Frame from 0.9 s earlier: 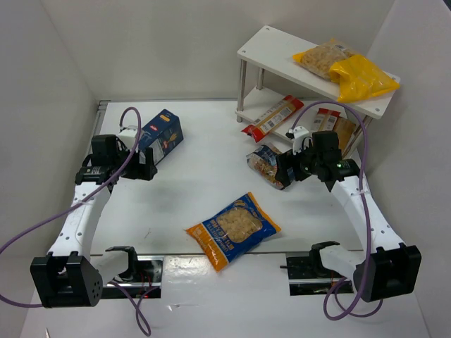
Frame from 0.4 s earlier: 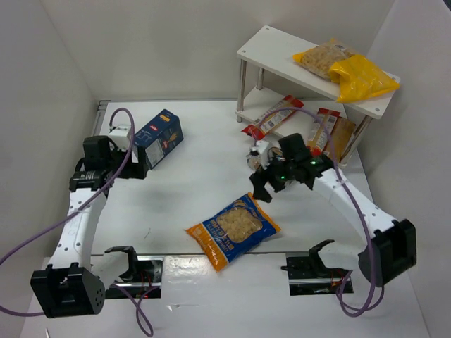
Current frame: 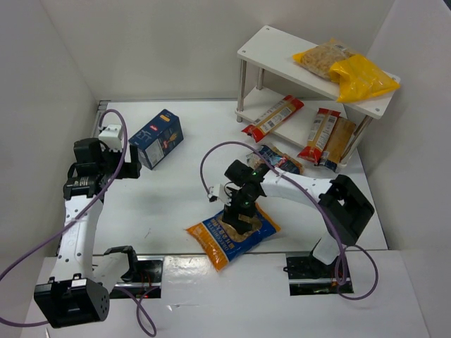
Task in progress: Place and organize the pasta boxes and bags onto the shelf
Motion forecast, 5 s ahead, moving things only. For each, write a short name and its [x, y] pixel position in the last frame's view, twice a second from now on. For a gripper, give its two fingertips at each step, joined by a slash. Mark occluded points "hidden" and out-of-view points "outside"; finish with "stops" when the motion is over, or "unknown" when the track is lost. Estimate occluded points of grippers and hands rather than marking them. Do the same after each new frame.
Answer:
blue and orange pasta bag: [233, 230] [231, 231] [222, 201] [222, 182] [235, 162] [264, 139] [289, 126] [299, 123] stops
robot's right gripper: [240, 233]/[241, 213] [236, 226]/[236, 226] [224, 196]/[224, 196] [225, 172]/[225, 172] [241, 157]/[241, 157] [269, 132]/[269, 132] [296, 120]/[296, 120] [307, 117]/[307, 117] [307, 117]/[307, 117] [307, 116]/[307, 116] [306, 119]/[316, 110]

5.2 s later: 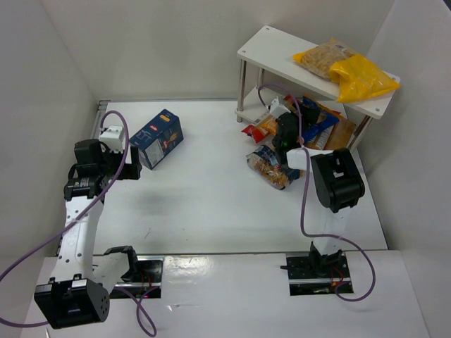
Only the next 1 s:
robot's right gripper: [306, 120]/[318, 110] [275, 131]/[292, 117] [246, 194]/[256, 174]

